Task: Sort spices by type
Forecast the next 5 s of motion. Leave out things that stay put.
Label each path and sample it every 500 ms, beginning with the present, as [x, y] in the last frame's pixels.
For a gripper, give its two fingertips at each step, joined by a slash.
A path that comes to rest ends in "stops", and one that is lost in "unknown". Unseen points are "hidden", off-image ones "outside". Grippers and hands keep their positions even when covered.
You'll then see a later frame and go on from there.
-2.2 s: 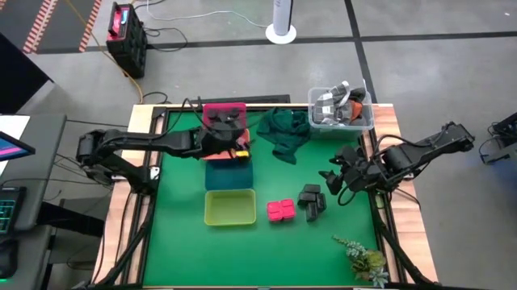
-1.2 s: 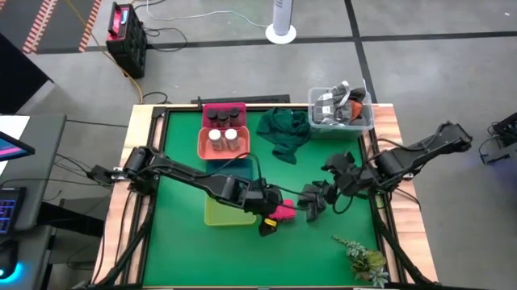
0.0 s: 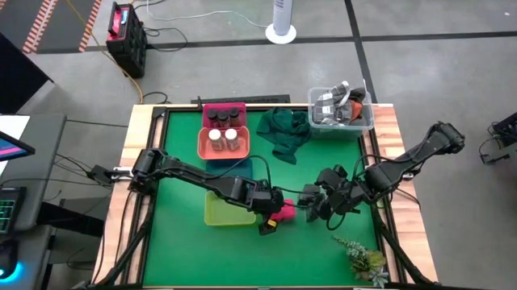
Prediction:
pink-lidded spice container: [275, 211] [275, 211] [273, 204] [271, 197] [255, 158] [224, 168] [220, 175] [220, 173] [221, 172] hidden [221, 172]
robot's left gripper: [274, 201]/[278, 222] [274, 199]/[277, 221] [274, 200]/[276, 218] [270, 185]/[273, 201] [254, 147]/[258, 163] [223, 158]/[226, 173] [219, 163]/[223, 179] [216, 153]/[221, 171] [261, 179]/[265, 199] [285, 198]/[289, 219] [286, 196]/[290, 218]
robot's right gripper: [307, 198]/[315, 184] [307, 198]/[315, 184] [306, 196]/[314, 183] [306, 195]/[314, 181] [306, 188]/[315, 175] [304, 184]/[313, 170] [300, 180]/[310, 167] [300, 181]/[309, 168] [305, 193]/[313, 180] [317, 199]/[326, 186] [317, 199]/[327, 185]

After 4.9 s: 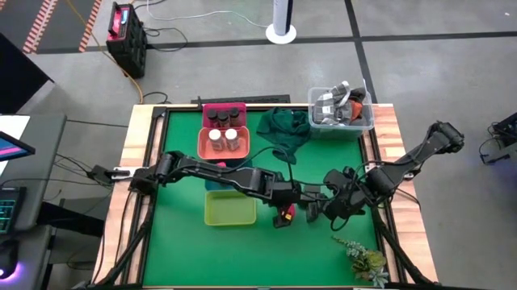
pink-lidded spice container: [288, 209] [288, 209] [288, 209] hidden hidden hidden [237, 169] stops
robot's left gripper: [286, 195]/[289, 217] [290, 197]/[294, 219] [288, 200]/[291, 218] [282, 192]/[285, 207] [265, 158]/[269, 173] [243, 151]/[248, 165] [236, 160]/[243, 173] [233, 160]/[240, 174] [237, 152]/[246, 166] [234, 160]/[240, 176] [232, 157]/[236, 174]

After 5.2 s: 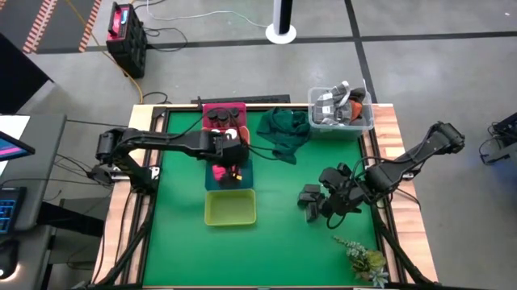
black spice container: [306, 199] [306, 199] [306, 199] [306, 199] [306, 199] [306, 199] [306, 199] [303, 199] [290, 198] [262, 201] [235, 204]
robot's left gripper: [235, 155]/[237, 172] [223, 161]/[224, 179] [220, 159]/[219, 176] [257, 170]/[261, 187] [291, 189]/[294, 207] [301, 190]/[303, 207] [304, 192]/[306, 205] [304, 197]/[305, 203] [290, 193]/[290, 200] [263, 180]/[264, 187] [228, 191]/[233, 196]
robot's right gripper: [311, 195]/[319, 181] [311, 195]/[319, 181] [311, 195]/[319, 181] [320, 200]/[328, 185] [328, 200]/[337, 186] [329, 204]/[339, 191] [329, 204]/[338, 191] [328, 203]/[338, 191] [326, 199]/[336, 187] [322, 195]/[333, 183] [314, 190]/[324, 178]

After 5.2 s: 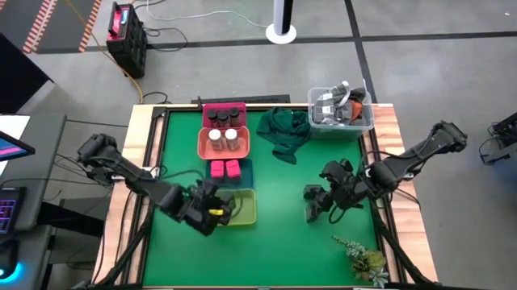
robot's left gripper: [223, 199]/[229, 202] [216, 204]/[222, 205] [211, 200]/[219, 202] [208, 199]/[219, 202] [205, 182]/[217, 188] [260, 182]/[266, 194] [289, 177]/[292, 188] [312, 178]/[315, 191] [311, 176]/[312, 193] [308, 182]/[308, 198] [310, 183]/[311, 199]
robot's right gripper: [310, 188]/[319, 175] [309, 190]/[317, 177] [309, 190]/[317, 176] [309, 188]/[317, 174] [310, 195]/[316, 180] [312, 194]/[321, 182] [325, 206]/[335, 194] [331, 207]/[341, 195] [328, 201]/[339, 191] stops

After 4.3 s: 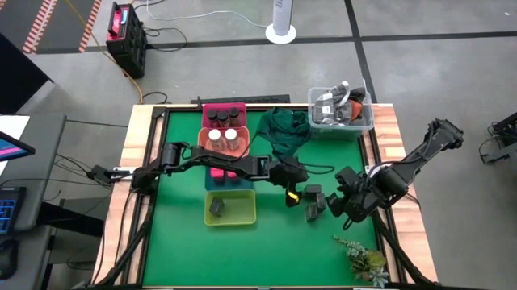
black spice container: [313, 192] [313, 192] [313, 192] [308, 184] [301, 171] [268, 183] [248, 197] [239, 205] [240, 204] [239, 202] hidden
robot's left gripper: [310, 179]/[310, 195] [308, 181]/[309, 198] [311, 182]/[312, 198] [312, 186]/[313, 194] [305, 169]/[307, 175] [271, 176]/[273, 182] [241, 189]/[247, 193] [235, 196]/[242, 199] [235, 198]/[244, 202] [227, 190]/[242, 198] [236, 161]/[250, 174]
robot's right gripper: [326, 199]/[338, 189] [326, 199]/[338, 189] [326, 198]/[338, 189] [325, 197]/[337, 188] [328, 195]/[340, 186] [325, 188]/[337, 179] [321, 186]/[332, 175] [319, 186]/[330, 174] [320, 187]/[330, 175] [321, 191]/[331, 179] [320, 192]/[334, 185]

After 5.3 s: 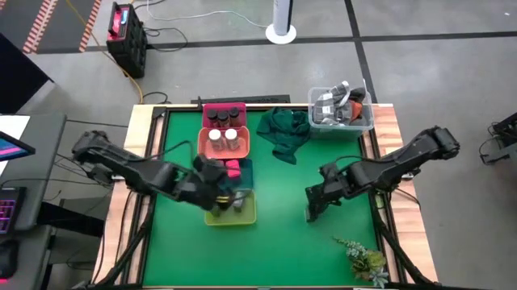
black spice container: [321, 202] hidden hidden hidden hidden hidden hidden hidden [248, 202] stops
robot's left gripper: [230, 165]/[241, 180] [215, 166]/[223, 181] [214, 167]/[222, 181] [214, 169]/[222, 183] [214, 172]/[220, 189] [206, 178]/[213, 192] [201, 172]/[209, 185] [194, 166]/[200, 179] stops
robot's right gripper: [314, 196]/[330, 193] [312, 201]/[328, 199] [314, 199]/[329, 197] [316, 201]/[324, 199] [309, 186]/[317, 184] [277, 176]/[284, 176] [248, 195]/[255, 193] [253, 202]/[261, 200] [249, 203]/[256, 201] [245, 196]/[253, 195] [243, 195]/[255, 194]

